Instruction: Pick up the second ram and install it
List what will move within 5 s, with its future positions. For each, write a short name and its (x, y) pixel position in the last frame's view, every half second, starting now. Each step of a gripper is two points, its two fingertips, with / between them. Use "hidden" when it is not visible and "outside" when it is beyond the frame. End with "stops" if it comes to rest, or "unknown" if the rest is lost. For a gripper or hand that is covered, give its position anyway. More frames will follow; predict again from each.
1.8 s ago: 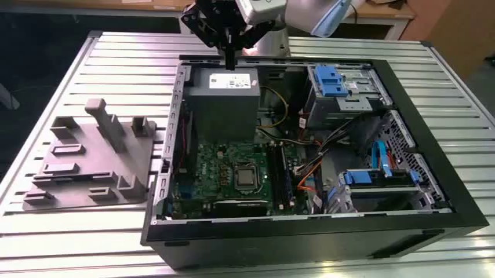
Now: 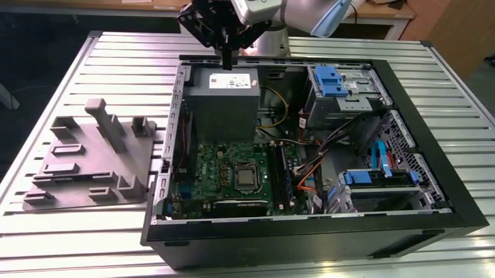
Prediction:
gripper: (229, 71)/(229, 71) (225, 71)/(225, 71) (222, 71)/(221, 71) (217, 72)/(217, 72) (215, 72)/(215, 72) (212, 72)/(212, 72) (209, 73)/(209, 73) (207, 73)/(207, 73) (203, 73)/(203, 73) (199, 73)/(198, 73) (193, 74)/(193, 74)

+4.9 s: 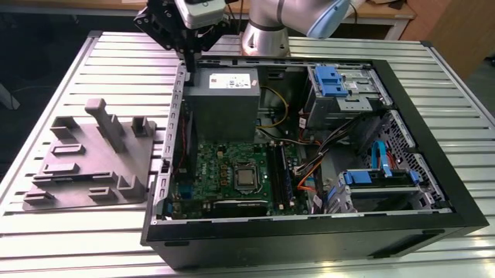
gripper: (194, 74)/(194, 74) (188, 74)/(188, 74) (183, 74)/(183, 74) (178, 75)/(178, 75) (174, 76)/(174, 76) (169, 77)/(169, 77) (163, 79)/(163, 79) (157, 80)/(156, 80) (151, 82)/(150, 82) (146, 84)/(146, 84) (140, 87)/(140, 87)

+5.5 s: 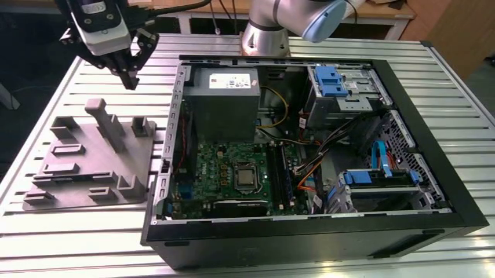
gripper: (135, 91)/(134, 91) (128, 94)/(128, 94) (122, 98)/(122, 98) (115, 102)/(115, 102) (108, 106)/(108, 106) (103, 111)/(103, 111) (97, 115)/(97, 115) (92, 119)/(92, 119) (86, 124)/(86, 124) (81, 128)/(81, 128) (76, 132)/(76, 132)

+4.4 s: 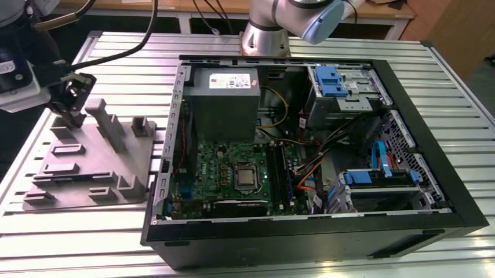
gripper: (82, 127)/(82, 127) (77, 131)/(77, 131) (72, 135)/(72, 135) (69, 139)/(68, 139) (66, 141)/(66, 141) stops

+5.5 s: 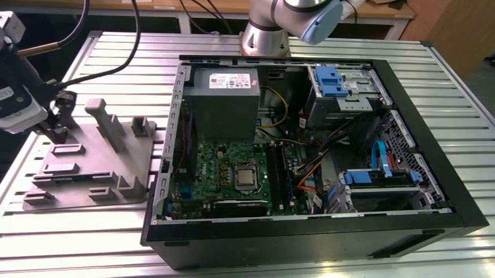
gripper: (65, 144)/(65, 144) (66, 144)/(65, 144) (66, 145)/(66, 145) (66, 146)/(66, 146) (67, 147)/(66, 147) (67, 148)/(67, 148) (67, 149)/(67, 149) (68, 150)/(68, 150) stops

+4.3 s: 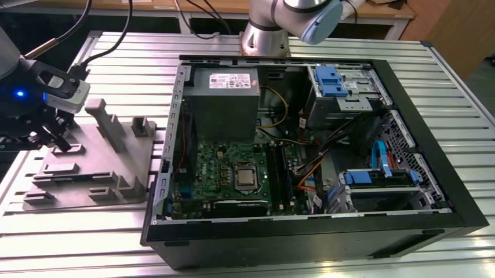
gripper: (68, 152)/(68, 152) (69, 153)/(69, 153) (69, 154)/(69, 154) (70, 155)/(70, 155) (70, 157)/(70, 157) (71, 158)/(71, 158) (72, 160)/(72, 160) (73, 161)/(73, 161) stops

